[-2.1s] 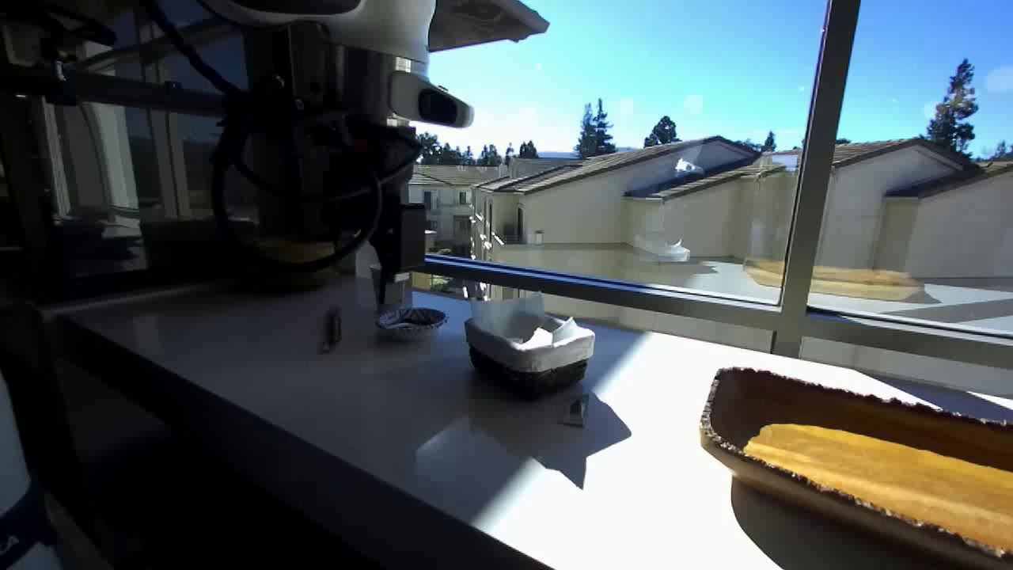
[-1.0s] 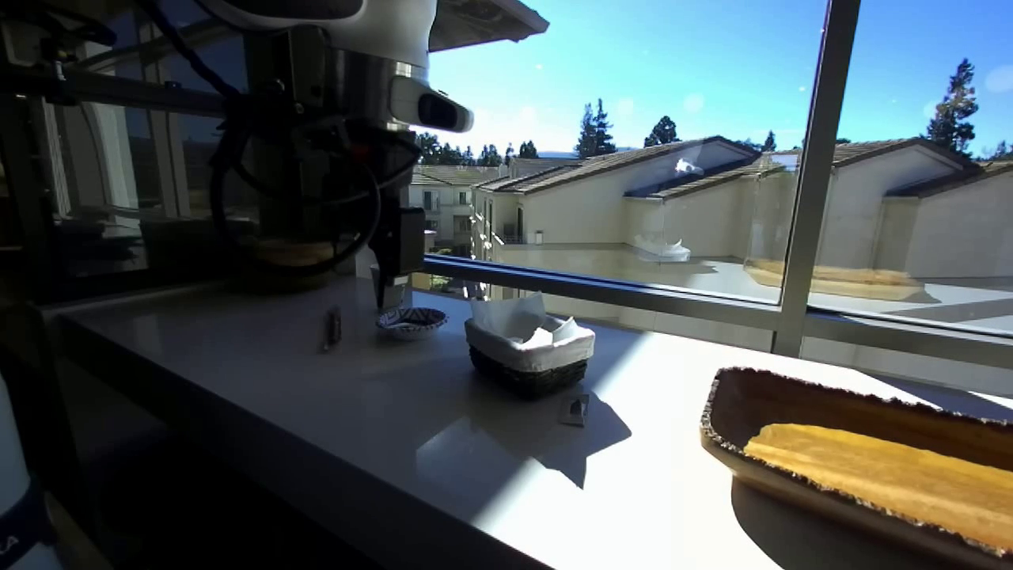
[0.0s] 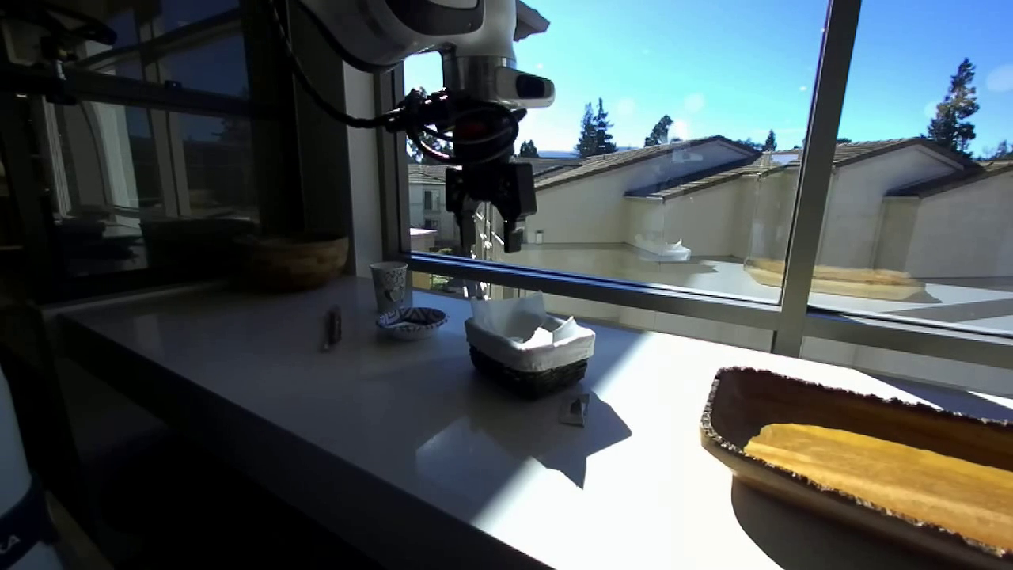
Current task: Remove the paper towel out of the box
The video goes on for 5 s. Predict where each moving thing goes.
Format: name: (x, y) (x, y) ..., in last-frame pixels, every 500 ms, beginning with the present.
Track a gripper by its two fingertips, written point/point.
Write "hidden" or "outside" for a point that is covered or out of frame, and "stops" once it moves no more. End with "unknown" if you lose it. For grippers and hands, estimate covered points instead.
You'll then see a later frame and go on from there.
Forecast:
white paper towel: (521, 325) (521, 325) (521, 325) (521, 325) (521, 325) (521, 319) (521, 294) (521, 268) (514, 264) (519, 257) (487, 221)
gripper: (512, 253)/(470, 247) (517, 249)/(483, 244) (517, 271)/(485, 263) (513, 288)/(484, 280) (514, 311)/(502, 306) (506, 310)/(506, 310) (509, 278)/(509, 277) (505, 218)/(505, 218) (500, 209)/(500, 209) (500, 202)/(500, 202) (465, 156)/(465, 156)

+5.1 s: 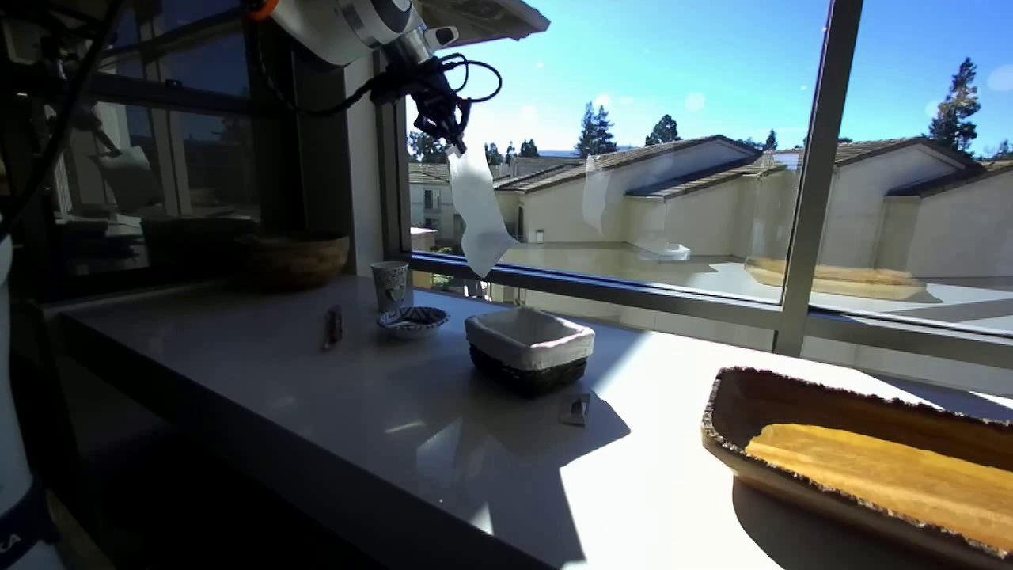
white paper towel: (478, 211) (511, 234) (544, 258) (556, 265) (549, 278) (518, 292) (504, 297) (488, 303) (473, 299) (461, 288) (452, 282)
gripper: (464, 152)/(464, 152) (507, 180)/(507, 180) (547, 200)/(546, 201) (551, 211)/(551, 211) (528, 229)/(528, 229) (502, 248)/(502, 248) (476, 263)/(476, 263) (472, 276)/(471, 276) (463, 276)/(460, 274) (471, 245)/(453, 238) (467, 235)/(441, 231)

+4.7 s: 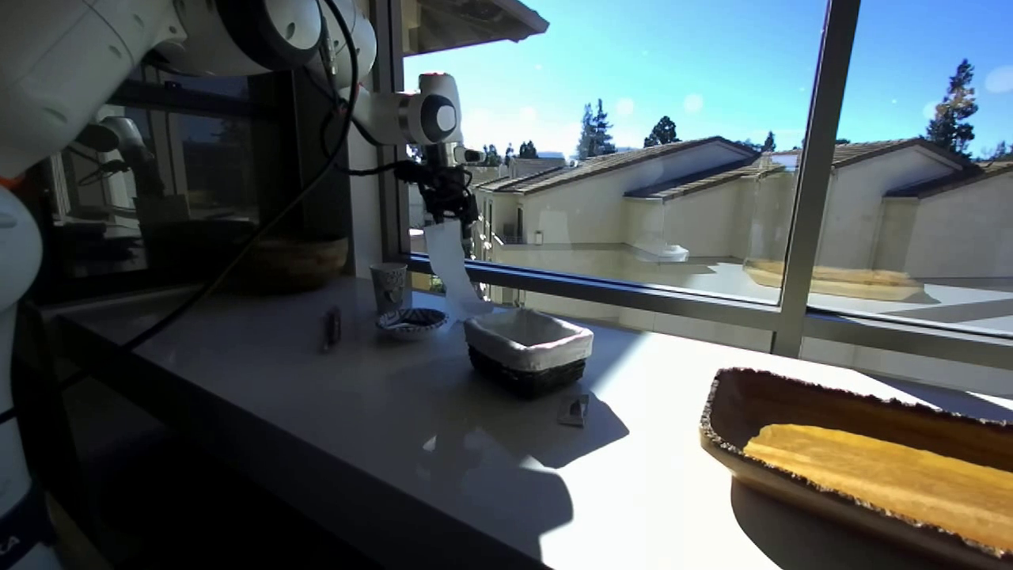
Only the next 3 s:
white paper towel: (456, 283) (450, 280) (457, 282) (448, 298) (432, 302) stops
gripper: (468, 237)/(444, 231) (470, 236)/(443, 233) (488, 232)/(460, 233) (510, 232)/(481, 239) (507, 221)/(479, 228) (467, 190)/(437, 186) (407, 163)/(370, 158)

